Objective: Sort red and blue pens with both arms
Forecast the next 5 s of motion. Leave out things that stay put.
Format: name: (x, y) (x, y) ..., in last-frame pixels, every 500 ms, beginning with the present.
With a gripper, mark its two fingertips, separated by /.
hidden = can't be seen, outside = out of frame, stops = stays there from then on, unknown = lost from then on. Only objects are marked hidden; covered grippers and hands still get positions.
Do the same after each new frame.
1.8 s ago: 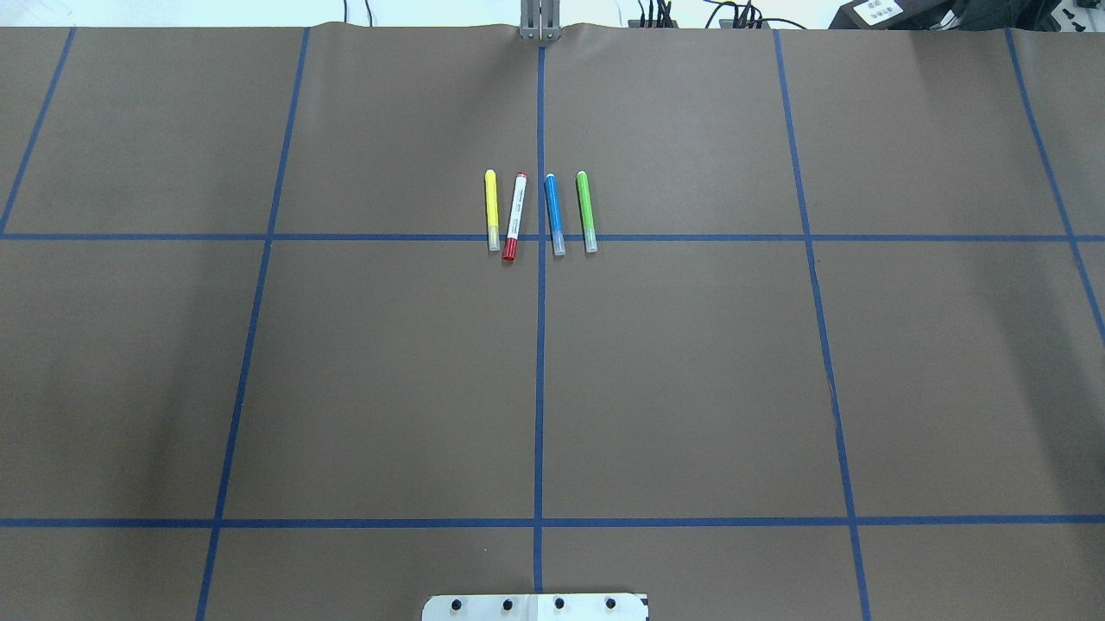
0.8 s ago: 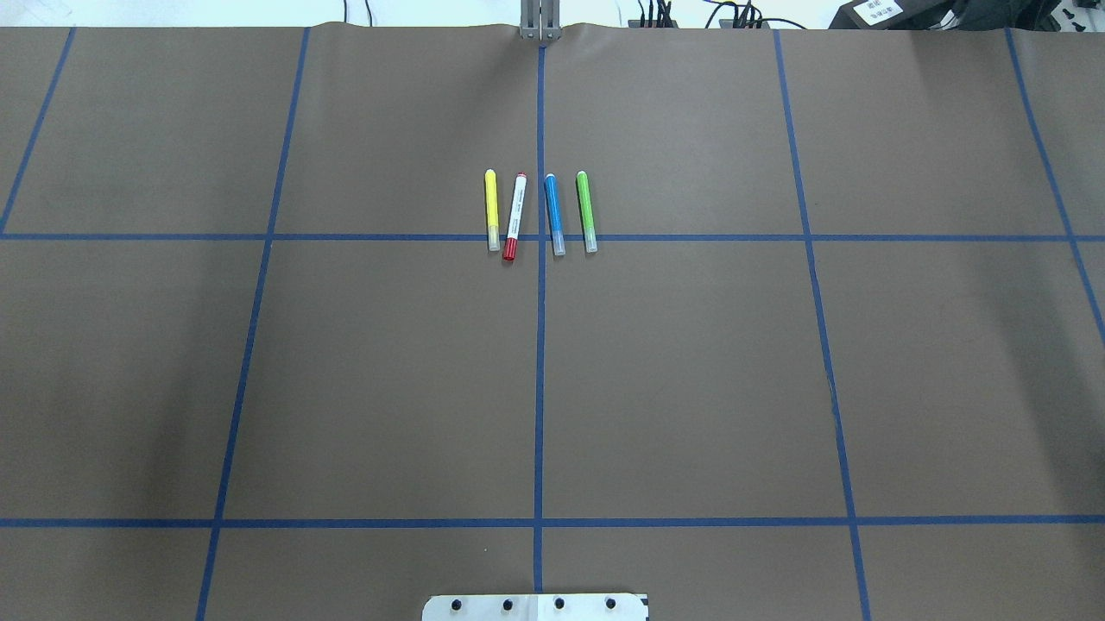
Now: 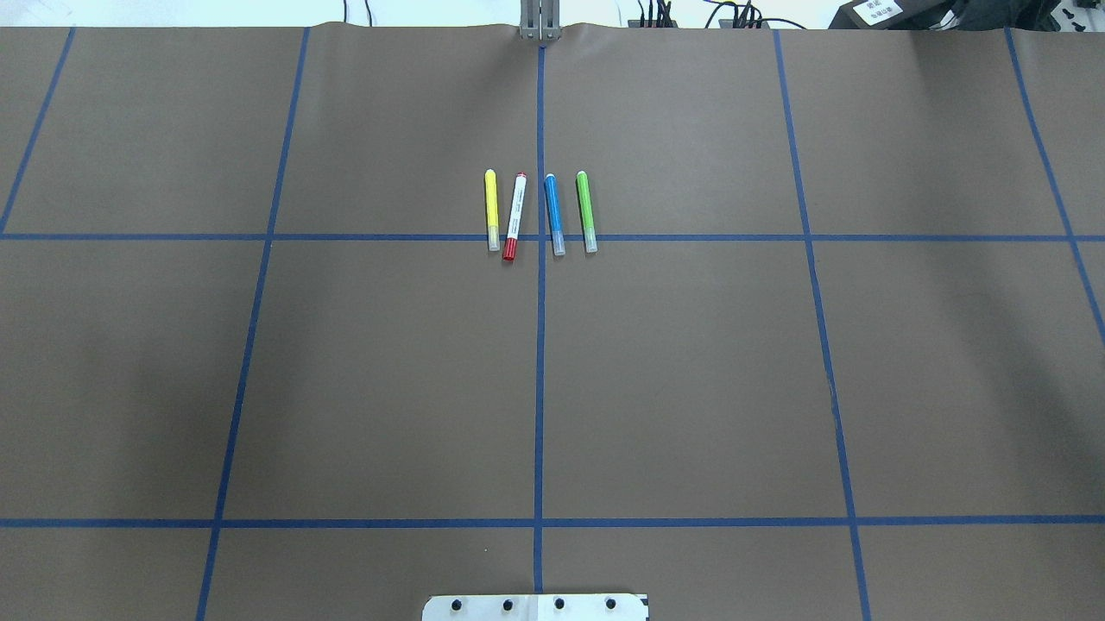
robot's right gripper: outside (1083, 137)/outside (872, 142)/(942, 141) (698, 148)/(767, 141) (580, 167)/(643, 156) (528, 207)/(585, 192) (534, 229)/(581, 215) (544, 231)/(572, 224) (542, 234)/(563, 230) stops

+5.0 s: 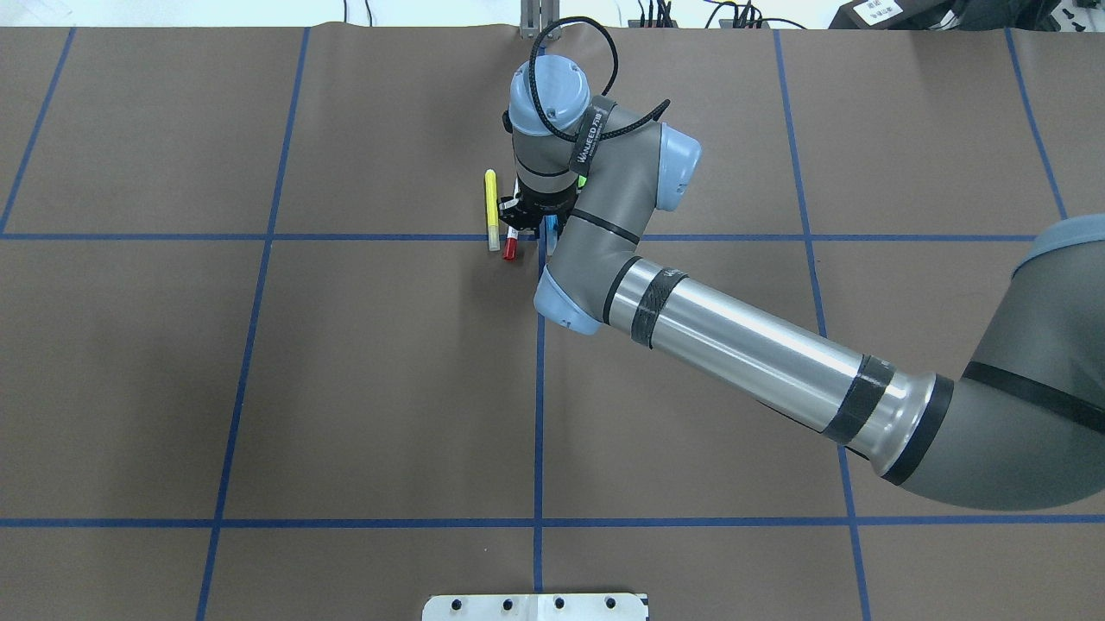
blue pen: (551, 214) (551, 214) (552, 214) (548, 204) (572, 197) (651, 200) (771, 196) (911, 185) (1050, 175) hidden hidden
robot's right gripper: (536, 234)/(557, 231) (540, 235)/(561, 233) (546, 235)/(557, 234) (539, 224)/(550, 223) (559, 213)/(570, 211) (637, 227)/(648, 226) (757, 216)/(768, 214) (910, 187)/(921, 182) (1058, 198)/(1070, 192) outside outside

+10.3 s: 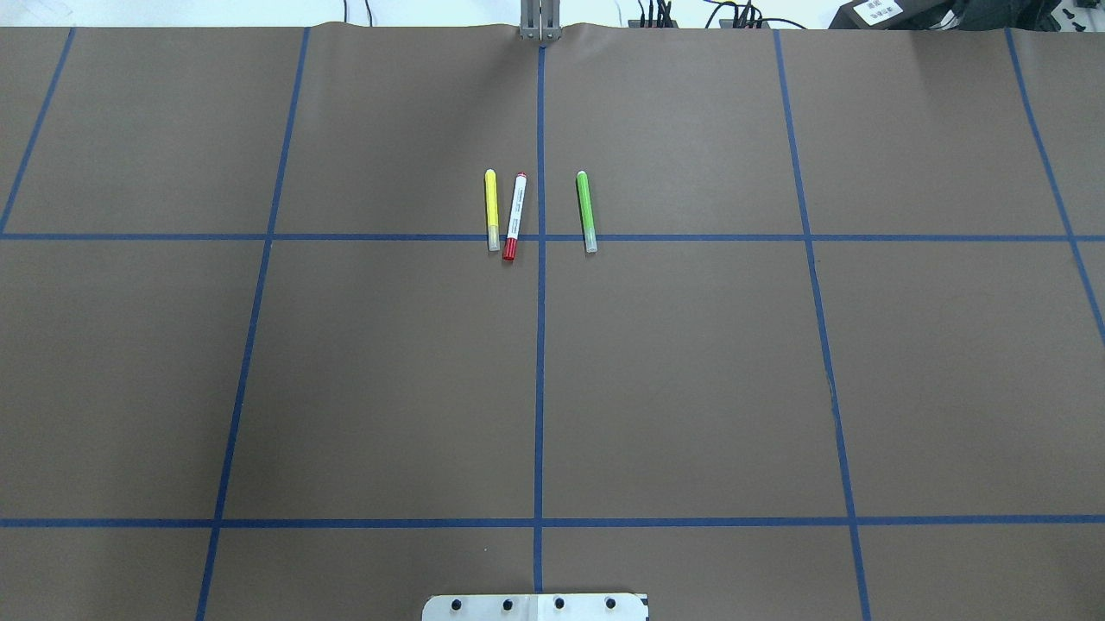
robot's left gripper: outside outside outside outside outside (79, 175)/(151, 196) (227, 196)/(297, 217) (359, 233)/(425, 246) (451, 243)/(516, 252) (488, 237)/(548, 245) (496, 223)/(551, 233)

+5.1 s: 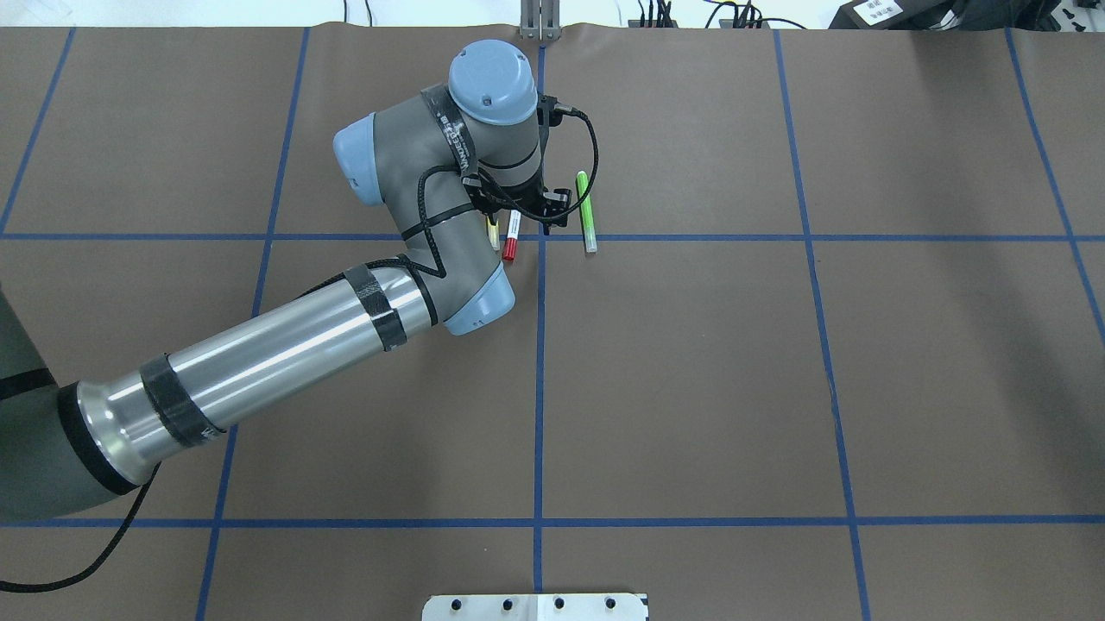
white pen with red cap: (514, 217) (514, 217) (514, 217) (514, 217) (514, 217) (514, 217) (515, 216) (517, 213) (518, 208) (476, 194) (356, 183)
robot's left gripper: (498, 221)/(550, 230) (506, 218)/(543, 225) (508, 218)/(542, 225) (506, 222)/(539, 229) (505, 226)/(537, 233) (508, 228)/(532, 233) (507, 229)/(530, 234) (509, 231)/(525, 234) (519, 222)/(529, 223) (496, 212)/(507, 213) (371, 202)/(382, 202)

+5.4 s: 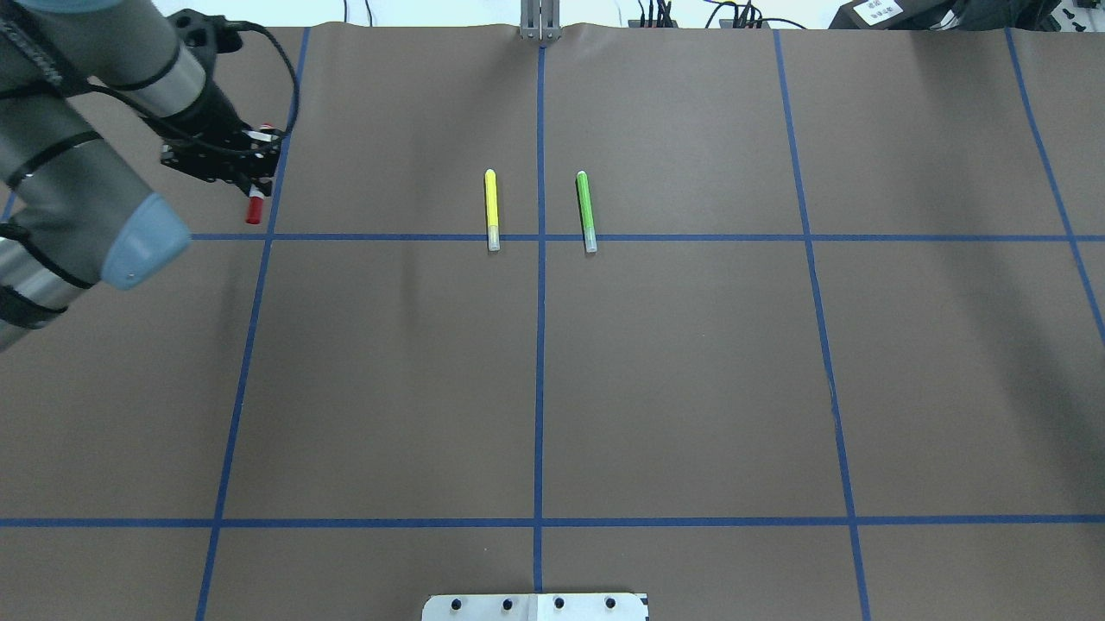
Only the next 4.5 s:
robot's left gripper: (269, 195)/(281, 194) (49, 181)/(64, 181) outside outside outside outside outside outside outside outside

